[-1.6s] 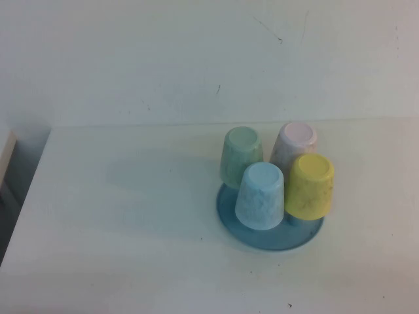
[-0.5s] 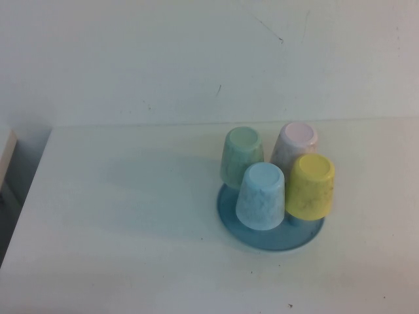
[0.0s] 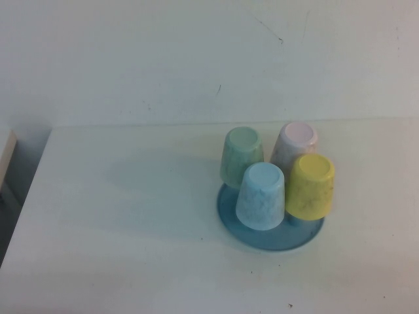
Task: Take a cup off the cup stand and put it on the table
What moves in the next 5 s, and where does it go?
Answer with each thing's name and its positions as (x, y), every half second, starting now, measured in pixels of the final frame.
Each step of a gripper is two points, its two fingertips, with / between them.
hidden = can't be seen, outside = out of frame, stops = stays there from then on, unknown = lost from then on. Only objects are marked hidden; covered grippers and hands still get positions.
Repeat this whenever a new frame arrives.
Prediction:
yellow cup: (310, 186) (310, 186) (310, 186) (310, 186) (310, 186) (310, 186) (310, 187) (310, 186) (318, 177) (325, 168) (331, 157)
robot's right gripper: outside outside outside outside (406, 217)/outside (326, 174)/(346, 146) (306, 193)/(324, 167) (306, 195)/(322, 172) (339, 131)/(366, 103) (318, 225)/(344, 232) (339, 129)/(336, 168)

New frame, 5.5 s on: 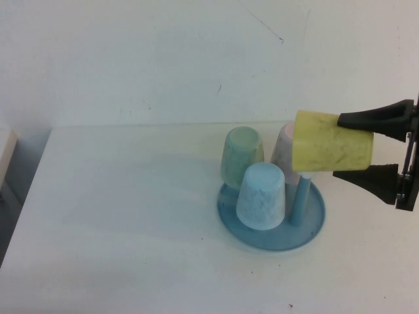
yellow cup: (332, 142) (331, 142) (331, 141) (331, 141) (326, 147) (318, 150) (321, 138) (327, 125) (315, 130) (291, 143) (147, 201)
robot's left gripper: outside outside (116, 287)/(116, 287) (198, 182)/(208, 198) (256, 148)/(267, 168) (288, 149)/(300, 168) (328, 146)/(338, 158) (344, 157)/(345, 159) (344, 155)/(346, 157) (305, 170)/(305, 171) (143, 225)/(144, 226)
robot's right gripper: (340, 123)/(336, 164) (339, 125)/(337, 161) (339, 125)/(337, 161) (339, 125)/(337, 161) (334, 130)/(332, 166) (323, 136)/(322, 169) (325, 129)/(324, 157) (329, 120)/(329, 148) (327, 126)/(329, 143) (376, 115)/(379, 133) (374, 128)/(379, 142)

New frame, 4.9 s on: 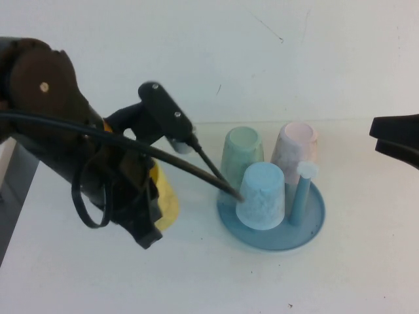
yellow cup: (148, 198) (139, 227) (139, 236) stops
robot's left gripper: (155, 215)/(155, 216) (152, 244)/(152, 244) (152, 256)/(153, 256) (156, 230)/(171, 248) (173, 191)/(173, 191) (120, 292)/(120, 292) outside outside outside outside outside
robot's right gripper: (374, 127)/(379, 142) (370, 141)/(377, 153) (369, 145)/(376, 156) (368, 150)/(376, 160) (370, 151)/(378, 158) (387, 125)/(391, 123) outside outside outside outside outside

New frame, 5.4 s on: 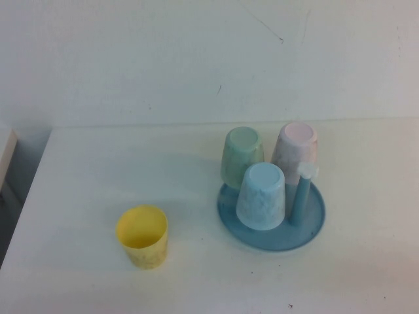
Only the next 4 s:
robot's left gripper: outside outside outside outside (13, 310)/(13, 310) outside stops

